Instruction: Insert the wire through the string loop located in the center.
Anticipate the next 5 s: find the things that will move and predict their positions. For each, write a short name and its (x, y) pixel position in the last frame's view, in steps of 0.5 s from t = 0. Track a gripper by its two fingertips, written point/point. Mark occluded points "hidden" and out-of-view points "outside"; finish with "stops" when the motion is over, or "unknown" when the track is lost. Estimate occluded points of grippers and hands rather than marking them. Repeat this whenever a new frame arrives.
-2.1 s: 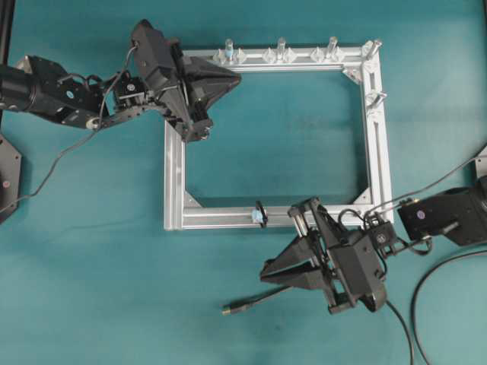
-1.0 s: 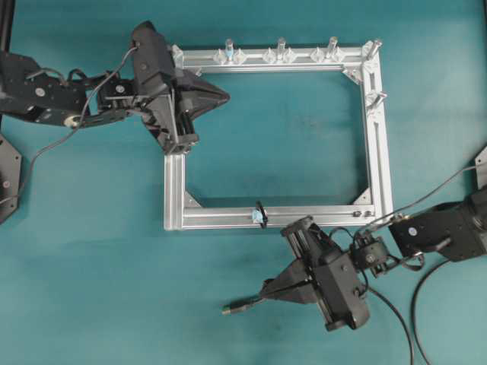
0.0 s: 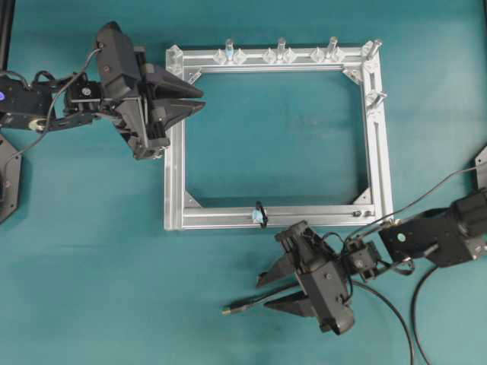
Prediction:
black wire with USB plug: (388, 303) (388, 303) (389, 301) (390, 299) (396, 294) (405, 288) (412, 279) (423, 257) (433, 240) (435, 242) (435, 243)
robot's left gripper: (199, 90)/(205, 109) (195, 93)/(201, 112) (194, 95)/(199, 114) (195, 99)/(200, 119) (196, 105)/(201, 125) stops
robot's right gripper: (270, 315)/(258, 289) (266, 314)/(255, 290) (267, 303)/(264, 297) (267, 302)/(265, 296) (271, 297)/(268, 291) (281, 293)/(278, 287) (289, 289)/(287, 283) (314, 263)/(312, 256) (323, 228)/(322, 221) (324, 222)/(323, 216) (325, 222)/(325, 215)

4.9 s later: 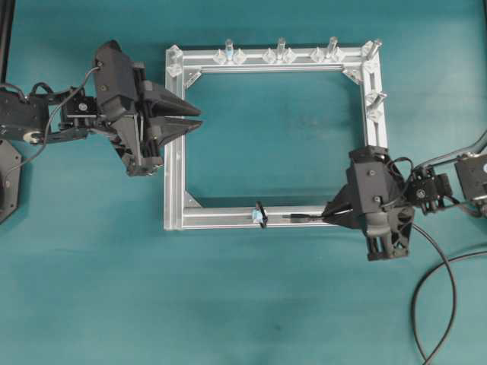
black wire with USB plug: (435, 243) (436, 243) (436, 243) (421, 248) (413, 253) (405, 259) (401, 261) stops
robot's left gripper: (197, 109)/(201, 129) (197, 109)/(201, 128) (197, 109)/(201, 129) (197, 109)/(201, 129) (197, 109)/(201, 129) (197, 109)/(201, 128) (197, 109)/(201, 129) (197, 129)/(202, 164) (189, 139)/(191, 186) (188, 141)/(189, 188) (217, 159)/(216, 208)
robot's right gripper: (324, 222)/(323, 215) (326, 221)/(326, 215) (326, 221)/(326, 215) (305, 218)/(305, 211) (278, 221)/(278, 215) (273, 218)/(273, 211) (271, 218)/(271, 211) (270, 218)/(270, 211) (270, 218)/(270, 211) (270, 218)/(269, 211) (268, 214)/(268, 207)

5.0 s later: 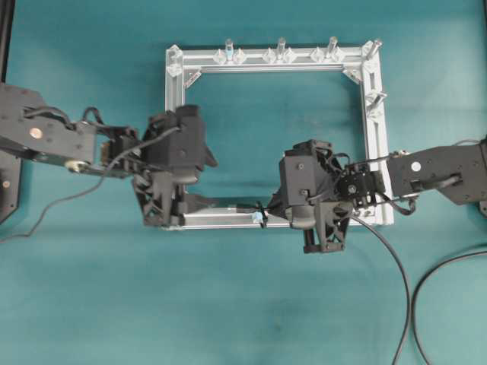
black wire with USB plug: (399, 262) (398, 262) (396, 262) (396, 262) (396, 262) (396, 262) (396, 262) (391, 264) (385, 266) (372, 269) (366, 271)
robot's left gripper: (217, 160)/(216, 208) (239, 181)/(235, 231) (247, 190)/(243, 238) (246, 190)/(242, 236) (245, 203)/(243, 217) (243, 200)/(242, 214) (243, 200)/(242, 214) (241, 200)/(240, 214) (238, 201)/(237, 213) (214, 198)/(213, 211) (203, 200)/(202, 213)
robot's right gripper: (268, 214)/(268, 207) (266, 213)/(266, 207) (264, 213)/(264, 207) (264, 213)/(264, 207) (264, 213)/(264, 207) (262, 212)/(262, 205) (262, 212)/(262, 206) (262, 228)/(262, 194) (262, 227)/(262, 194) (267, 231)/(267, 197) (269, 231)/(268, 198)

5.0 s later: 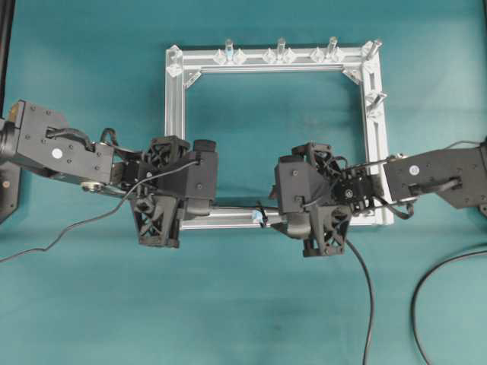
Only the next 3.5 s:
black wire with USB plug: (366, 271) (353, 273) (331, 271) (320, 269) stops
robot's left gripper: (203, 201)/(202, 213) (182, 205)/(181, 217) (152, 207)/(151, 219) (141, 206)/(141, 218) (136, 208)/(135, 219) (138, 202)/(137, 226) (142, 196)/(139, 236) (155, 191)/(150, 234)

